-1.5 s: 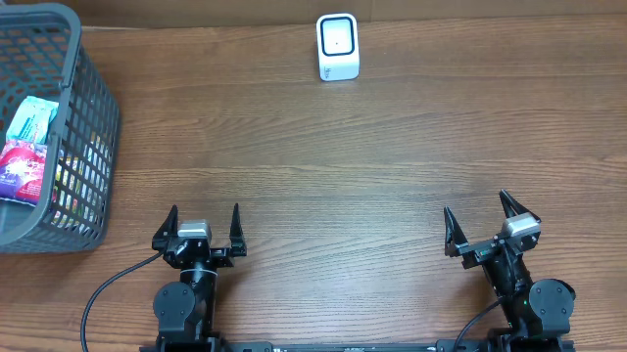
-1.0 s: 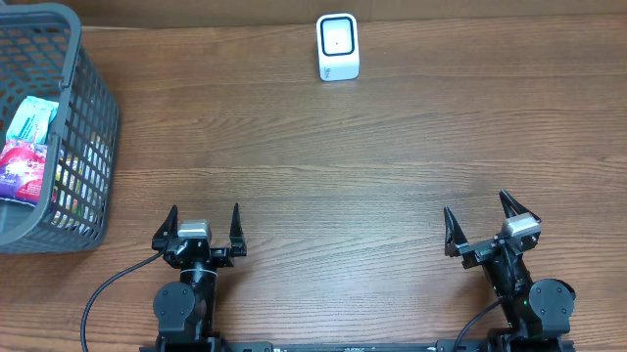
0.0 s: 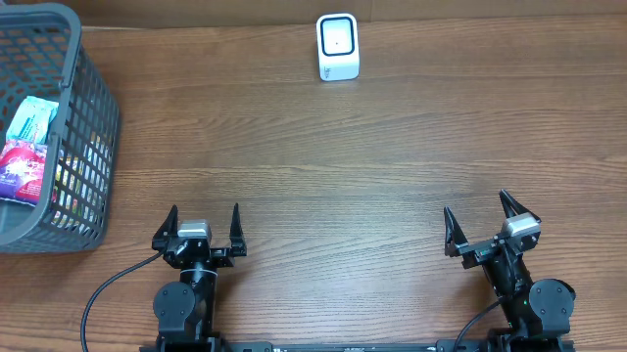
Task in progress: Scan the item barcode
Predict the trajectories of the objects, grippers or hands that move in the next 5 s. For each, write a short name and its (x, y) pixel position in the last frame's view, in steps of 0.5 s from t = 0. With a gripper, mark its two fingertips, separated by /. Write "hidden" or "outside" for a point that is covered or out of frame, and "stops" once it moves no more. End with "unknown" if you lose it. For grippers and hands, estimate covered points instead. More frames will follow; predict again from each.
robot's left gripper: (179, 207)/(232, 206) (177, 205)/(231, 204) (176, 204)/(230, 203) (174, 205)/(228, 202) (157, 189)/(216, 186) (142, 105)/(209, 107) (161, 63)/(224, 65) (47, 94)/(100, 56) outside (4, 189)/(34, 145) (44, 207)/(72, 170)
robot's right gripper: (447, 207)/(499, 191) (447, 207)/(499, 191) (447, 207)/(499, 191) (447, 207)/(499, 191) (455, 201)/(509, 184) (466, 158)/(524, 145) (460, 110)/(516, 107) (444, 118)/(493, 117) (443, 124)/(493, 124) stops

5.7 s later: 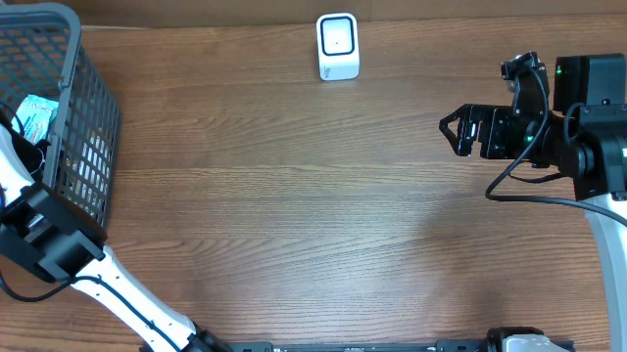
green snack pouch: (71, 184) (71, 184) (71, 184) (70, 185) (56, 180) (39, 137) (207, 78) (328, 136) (351, 156) stops
robot's left gripper: (67, 188)/(67, 187) (0, 146)/(11, 134) (32, 195)/(65, 156) (58, 208)/(83, 177) (73, 194)/(74, 193) outside (206, 45)/(207, 45) (336, 133)/(336, 133) (341, 144)/(368, 138) (219, 51)/(259, 35) outside

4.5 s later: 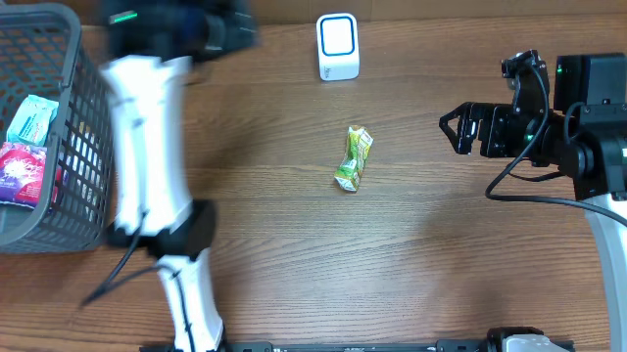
white tube with gold cap: (84, 160) (84, 160) (84, 160) (84, 160) (82, 159) (75, 153) (45, 118) (182, 106) (293, 141) (311, 158) (311, 158)
robot's left gripper: (198, 46)/(238, 28) outside (12, 163)/(42, 129) (67, 176)/(92, 150) (86, 179)/(100, 165) (85, 170)/(85, 170) outside (185, 82)/(186, 82) (306, 155)/(307, 155) (286, 140)/(315, 136) (70, 100)/(121, 61)

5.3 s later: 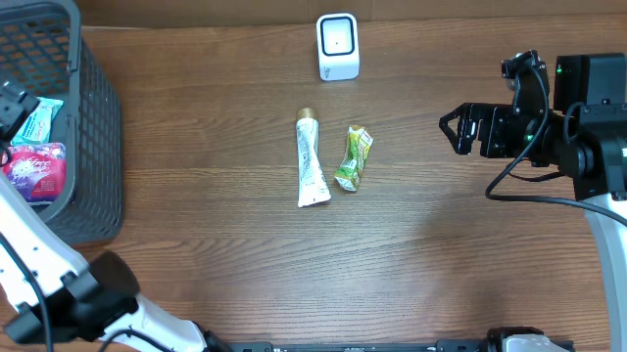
red and purple packet: (33, 175) (33, 175) (33, 175) hidden (23, 142) (58, 102) (227, 139) (266, 160) stops
robot's left gripper: outside/(23, 110) (12, 179)/(51, 141) (39, 192)/(74, 165) (54, 186)/(55, 186) (12, 142)/(12, 141) (82, 59)/(82, 59) (272, 134)/(272, 134) (269, 168)/(288, 160) (194, 53)/(239, 39) outside/(17, 24) outside/(26, 53)

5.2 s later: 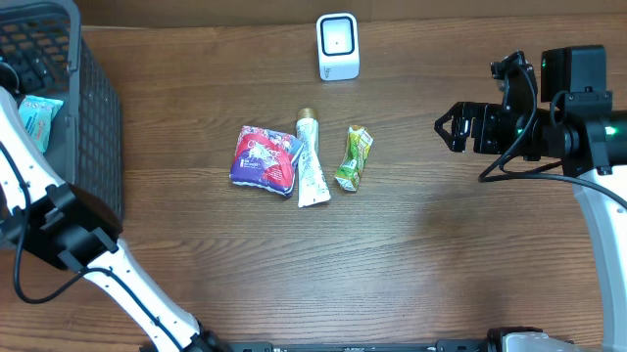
teal wipes packet: (35, 123) (35, 123) (35, 123) (41, 119) (42, 115) hidden hidden hidden (218, 108) (223, 132) (223, 150)
robot's left gripper: outside/(39, 72) outside/(30, 80) (11, 118)/(55, 103) (24, 134)/(62, 121) (24, 128)/(45, 120) (42, 134)/(43, 133) (52, 138)/(53, 137) outside (194, 98)/(196, 98) (223, 148)/(223, 147) (207, 179)/(238, 167)
robot's right gripper: (437, 127)/(484, 129) (437, 131)/(484, 134) (436, 132)/(484, 135) (437, 132)/(484, 135) (436, 132)/(484, 135) (436, 132)/(483, 135) (436, 132)/(483, 135) (436, 120)/(483, 122) (475, 109)/(522, 118) (477, 114)/(525, 124) (477, 116)/(526, 127)

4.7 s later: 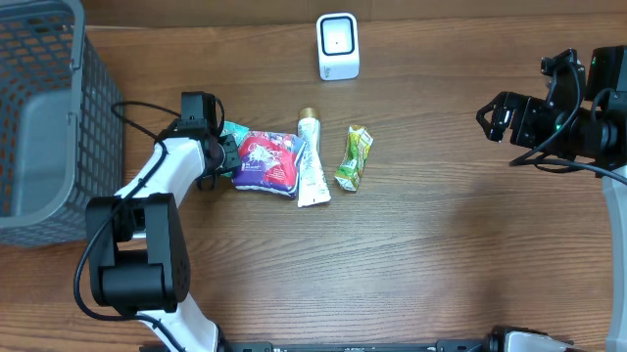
green snack pouch: (354, 158) (354, 158) (354, 158) (363, 162) (375, 167) (379, 169) (379, 169) (377, 169) (380, 172) stops
robot's left gripper: (223, 162)/(223, 162) (200, 182)/(240, 167) (181, 112)/(233, 95) stops
robot's right gripper: (478, 117)/(527, 127) (462, 113)/(510, 122) (368, 127)/(404, 135) (356, 155)/(371, 158) (382, 168)/(400, 169) (365, 150)/(397, 155) (377, 160)/(377, 160) (374, 170)/(374, 170) (376, 175)/(378, 176) (373, 152)/(386, 153) (349, 191)/(362, 191)

